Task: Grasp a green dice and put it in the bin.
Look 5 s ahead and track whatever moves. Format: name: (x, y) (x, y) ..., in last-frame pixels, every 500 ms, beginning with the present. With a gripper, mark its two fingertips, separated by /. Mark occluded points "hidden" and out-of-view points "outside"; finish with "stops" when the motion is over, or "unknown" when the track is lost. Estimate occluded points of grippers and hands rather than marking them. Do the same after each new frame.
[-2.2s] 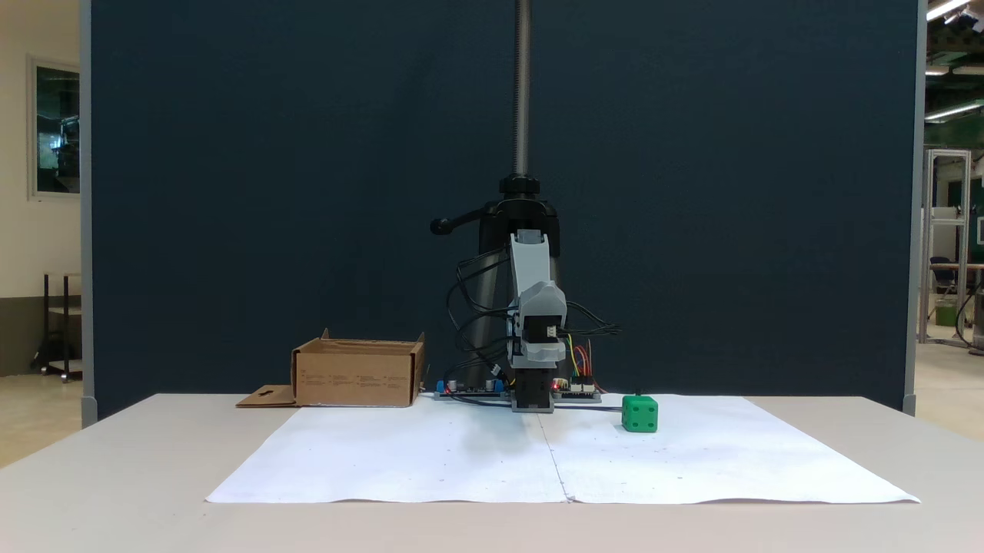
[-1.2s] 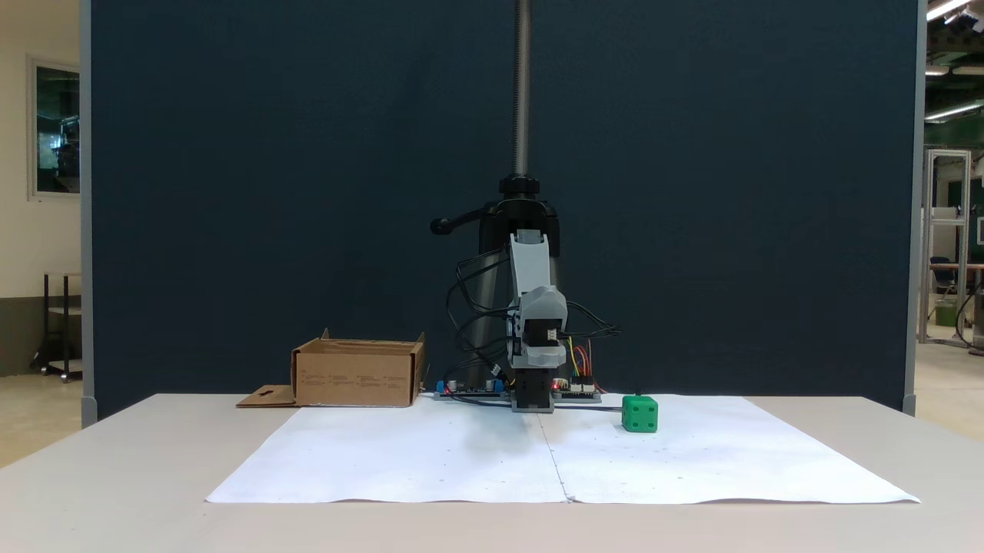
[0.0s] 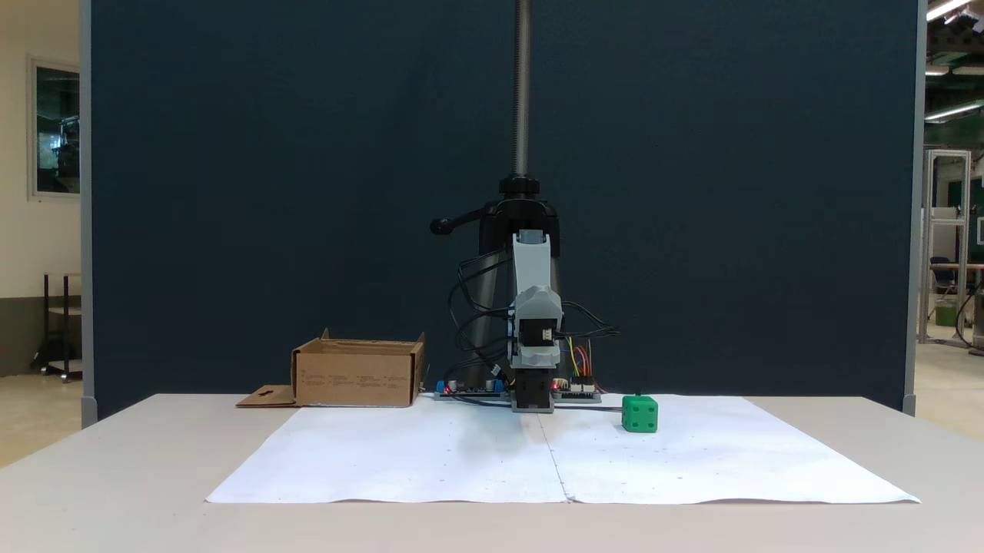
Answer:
gripper: (547, 296)/(549, 347) (542, 296)/(543, 347) (563, 306)/(560, 350) (564, 332)/(568, 353) (590, 345)/(587, 351) (608, 356)/(601, 358) (644, 368)/(633, 370) (657, 370)/(641, 370) (646, 368)/(632, 369) (618, 387)/(608, 385) (620, 409)/(612, 402)

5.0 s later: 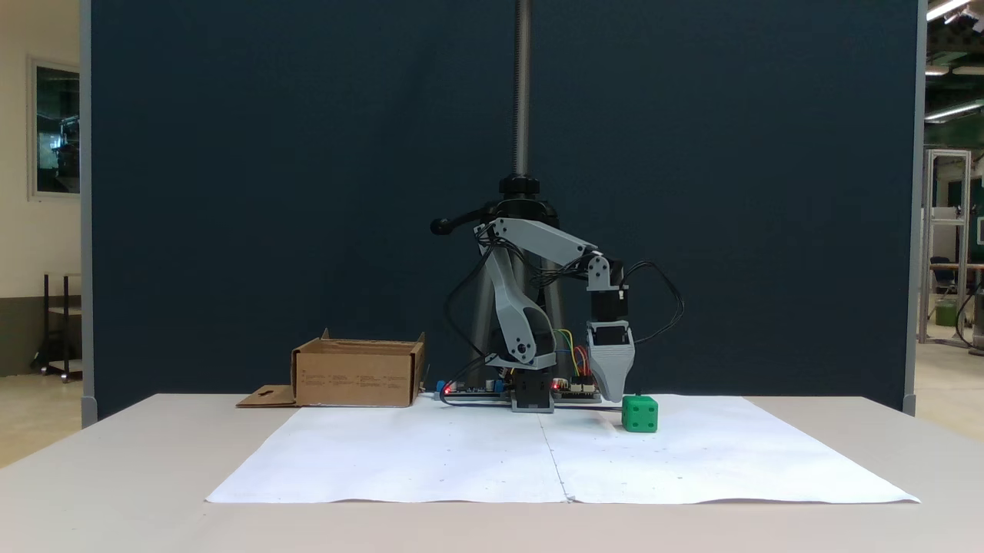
green dice: (640, 413) (640, 413) (640, 413) (640, 413) (640, 413) (640, 413) (640, 413) (640, 413) (635, 412) (627, 401) (549, 368)
gripper: (620, 409)/(612, 402) (643, 407)/(632, 400) (655, 419)/(643, 411) (652, 427)/(640, 418) (649, 433)/(637, 423) (649, 436)/(637, 425) (647, 437)/(635, 426) (642, 439)/(632, 429) (632, 435)/(627, 429) (629, 425)/(628, 421) (573, 398)/(583, 401)

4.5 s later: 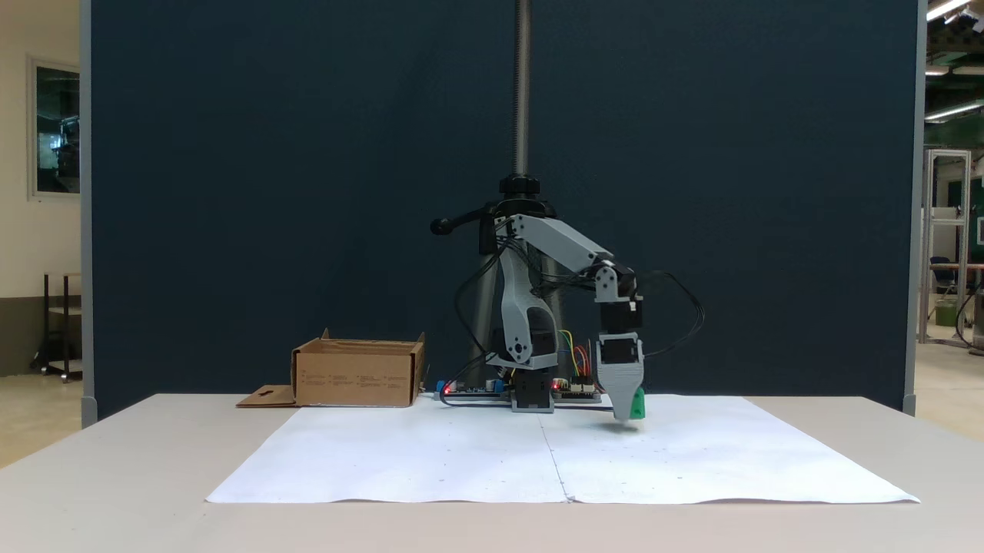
green dice: (627, 401) (549, 368) (470, 334) (392, 301) (385, 319) (378, 337) (374, 347) hidden hidden hidden hidden
gripper: (629, 425)/(628, 421) (573, 398)/(583, 401) (420, 315)/(438, 332) (363, 301)/(380, 318) (359, 313)/(375, 327) (351, 346)/(368, 357) (353, 354)/(371, 364) (344, 345)/(371, 361) (315, 291)/(341, 320) (388, 237)/(408, 282) (553, 240)/(554, 287)

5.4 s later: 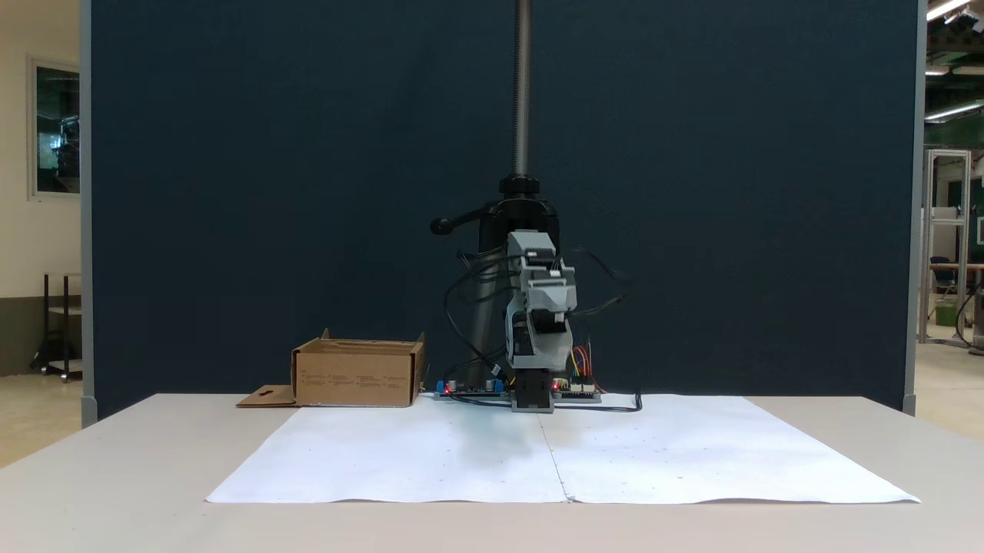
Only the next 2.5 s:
gripper: (571, 304)/(568, 347) (549, 329)/(550, 374) (546, 316)/(549, 364) (546, 292)/(549, 340) stops

